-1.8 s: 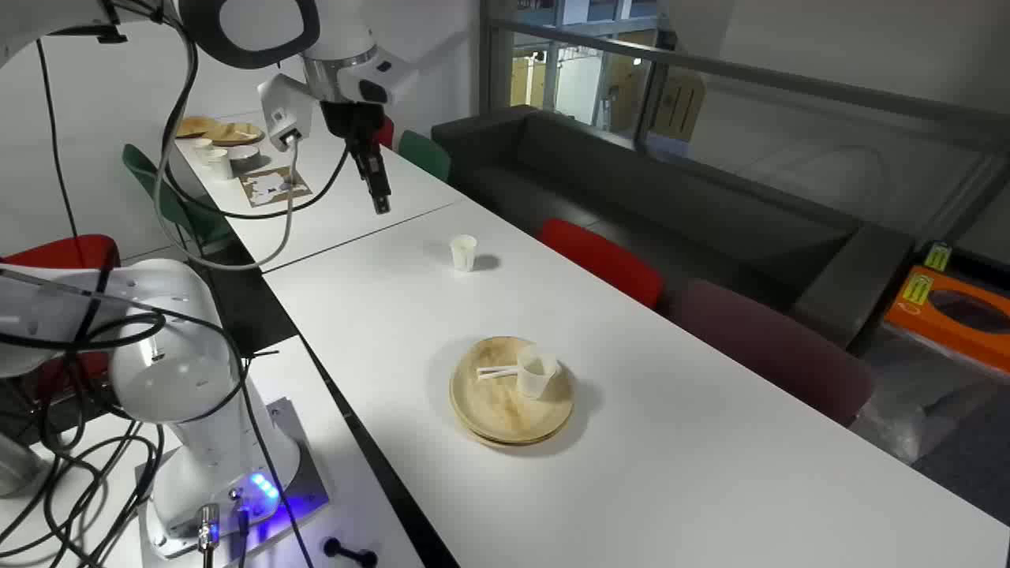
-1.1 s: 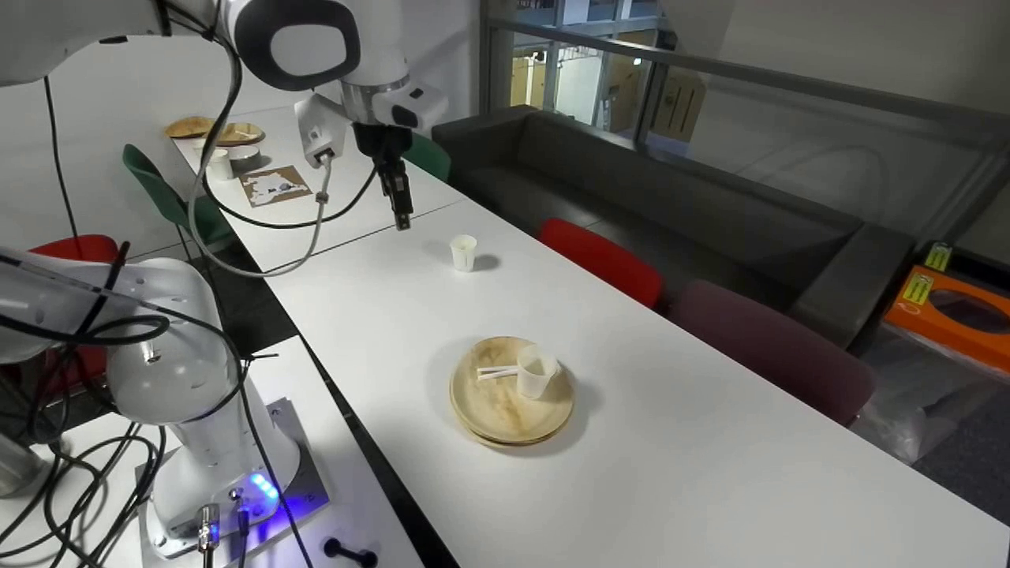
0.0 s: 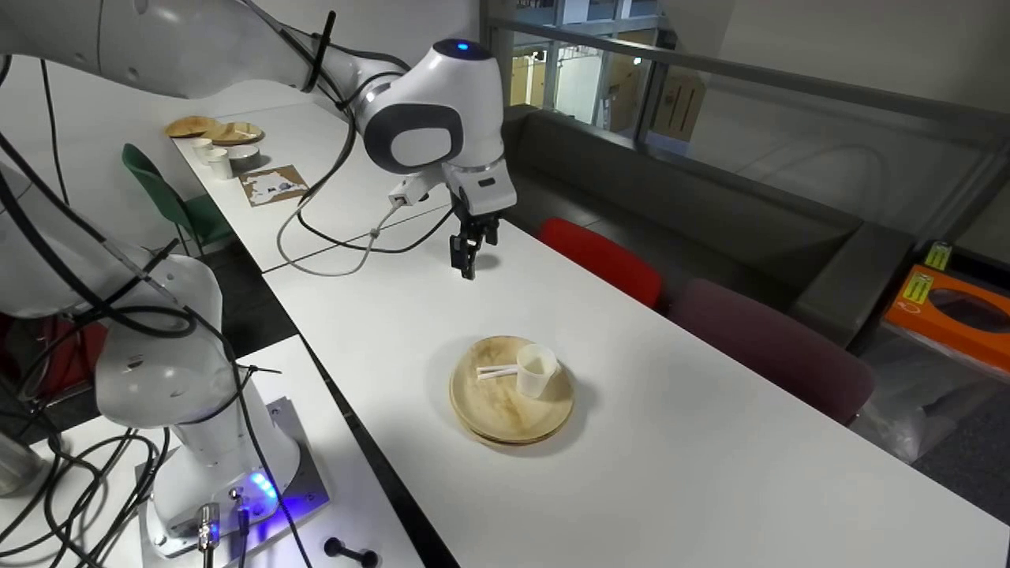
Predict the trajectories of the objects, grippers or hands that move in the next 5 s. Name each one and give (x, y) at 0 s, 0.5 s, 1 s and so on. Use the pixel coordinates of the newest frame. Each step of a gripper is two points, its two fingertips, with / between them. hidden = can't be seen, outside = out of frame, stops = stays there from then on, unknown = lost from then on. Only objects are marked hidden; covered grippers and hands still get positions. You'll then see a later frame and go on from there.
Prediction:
gripper: (472, 279)/(492, 246) (471, 282)/(494, 251) (471, 294)/(496, 266) (497, 324)/(523, 301) (515, 344)/(541, 323) (516, 360)/(543, 339) (513, 369)/(540, 349) (515, 375)/(540, 356) stops

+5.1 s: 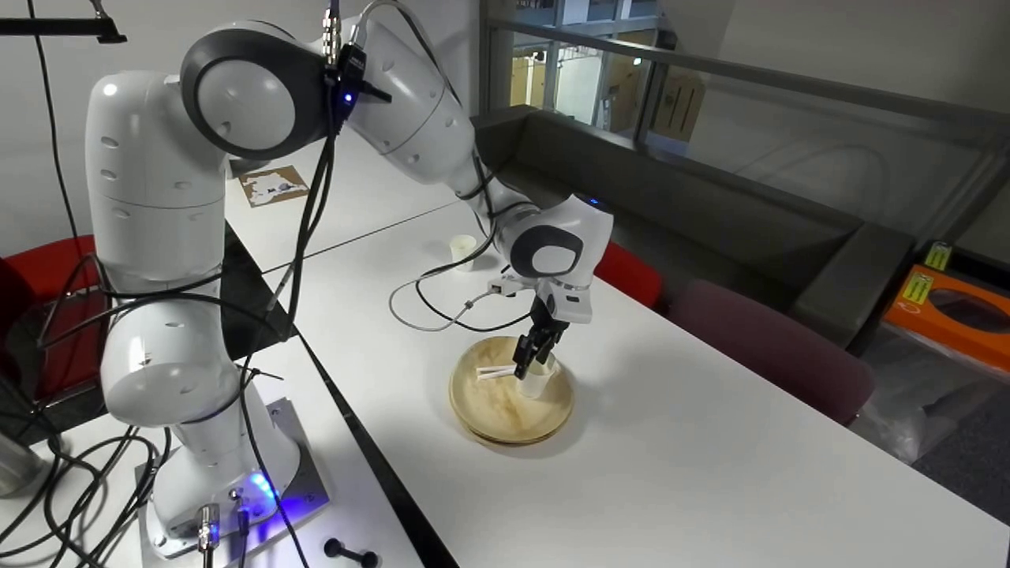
gripper: (521, 378)/(541, 363) (524, 379)/(537, 368) (524, 379)/(537, 369) (528, 378)/(538, 370) (534, 374)/(535, 373) (534, 374)/(539, 369) (535, 372)/(537, 371) (536, 371)/(537, 371) (532, 364)/(532, 363) (546, 358)/(546, 358) (529, 370)/(529, 369)

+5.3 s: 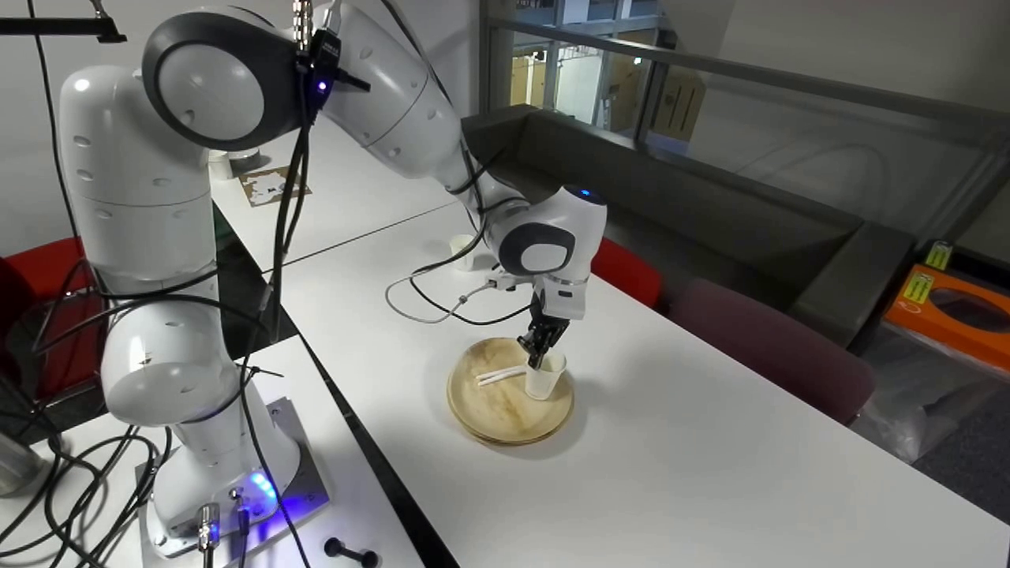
white paper cup: (544, 374) (540, 365) (538, 356) (537, 347) (535, 345) (523, 361) (530, 379) (543, 385) stops
gripper: (535, 368)/(536, 368) (531, 362)/(531, 361) (527, 348)/(528, 347) (523, 353)/(524, 352) (526, 336)/(527, 336) (514, 358)/(515, 358) (523, 376)/(523, 376) (531, 388)/(534, 385) (524, 396)/(542, 380) (520, 385)/(544, 363) (526, 380)/(537, 370)

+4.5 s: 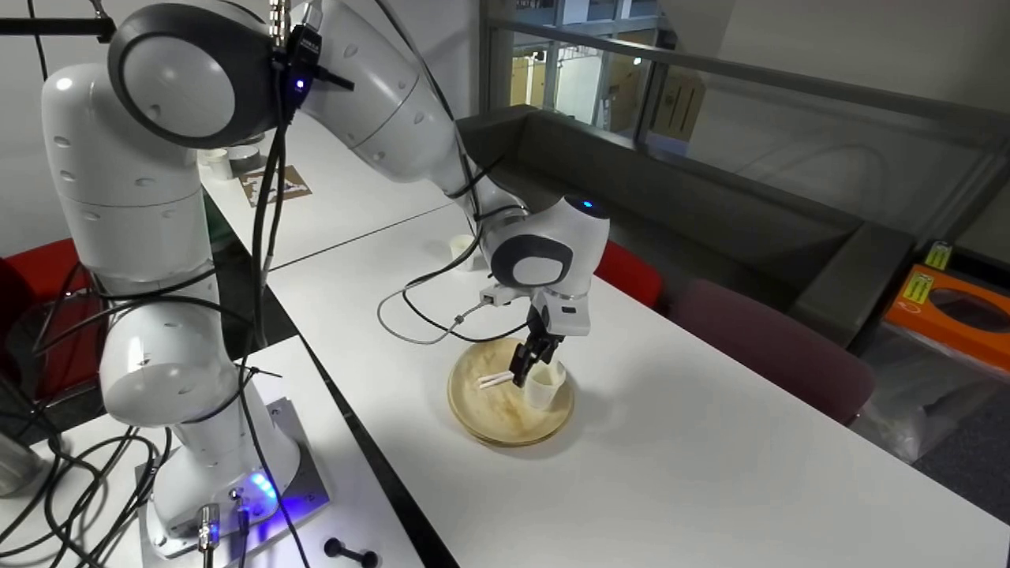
gripper: (520, 386)/(545, 363) (526, 380)/(537, 370) (530, 376)/(532, 374) (523, 383)/(538, 370) (536, 382)/(537, 381) (532, 389)/(545, 378) (532, 389)/(543, 380) (531, 391)/(541, 383) (535, 389)/(536, 389) stops

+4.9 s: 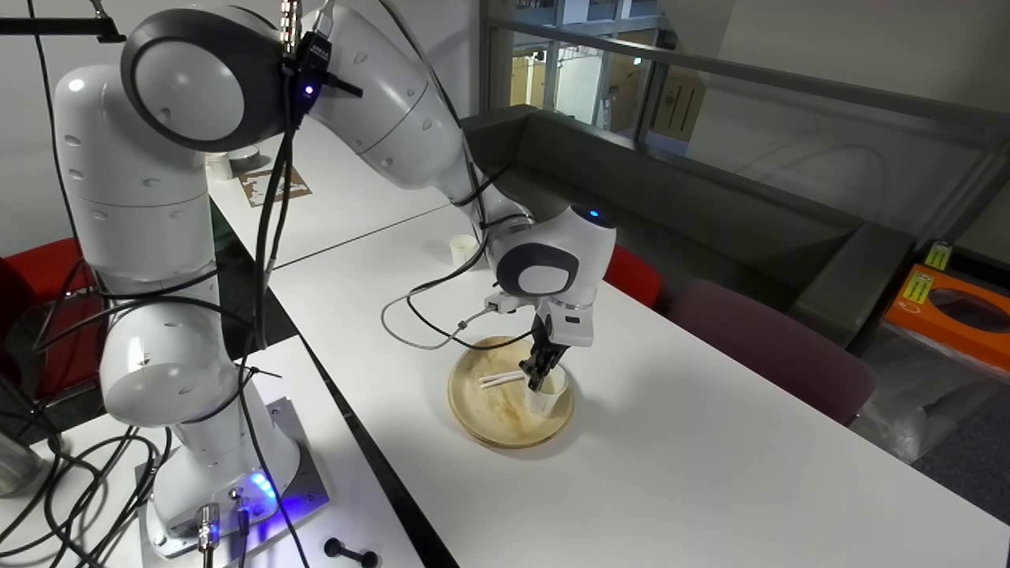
white paper cup: (546, 391) (547, 374) (548, 360) (548, 354) (543, 336) (513, 308) (473, 321) (485, 328) (512, 307) (558, 256) (592, 245)
gripper: (535, 390)/(536, 390) (527, 379)/(527, 378) (545, 359)/(545, 359) (536, 363)/(536, 362) (539, 333)/(539, 333) (495, 304)/(495, 304) (455, 318)/(455, 318) (486, 338)/(487, 337) (528, 318)/(528, 318) (548, 239)/(549, 239) (619, 278)/(619, 278)

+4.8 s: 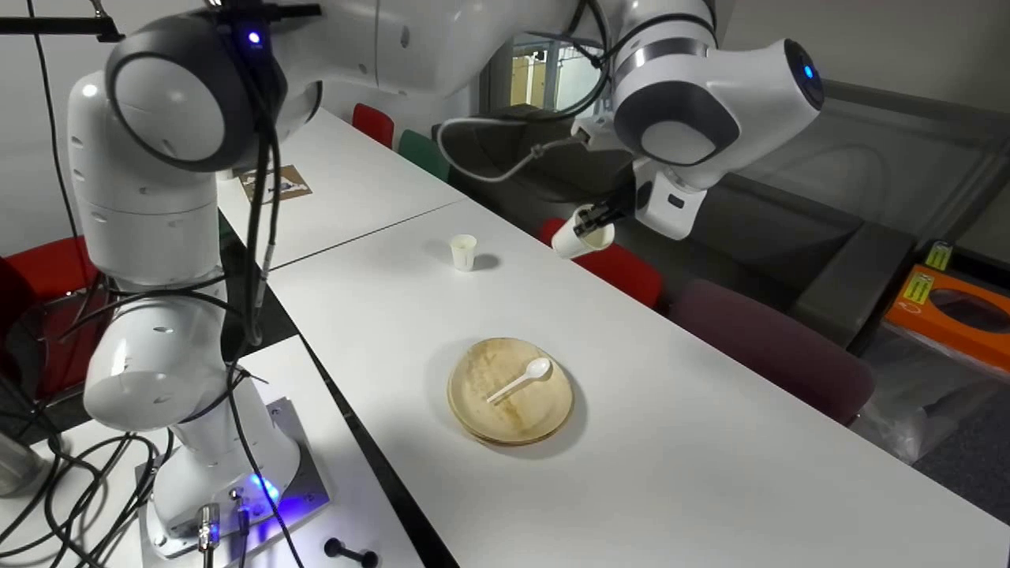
white paper cup: (582, 234) (605, 262) (629, 290) (654, 324) (684, 374) (688, 376) stops
gripper: (578, 237)/(578, 237) (648, 328)/(648, 328) (638, 311)/(639, 310) (628, 313)/(628, 313) (603, 311)/(603, 311) (600, 327)/(612, 322) (649, 344)/(686, 329) (663, 366)/(707, 352) (661, 374)/(705, 363) (661, 370)/(703, 357) (677, 372)/(718, 357)

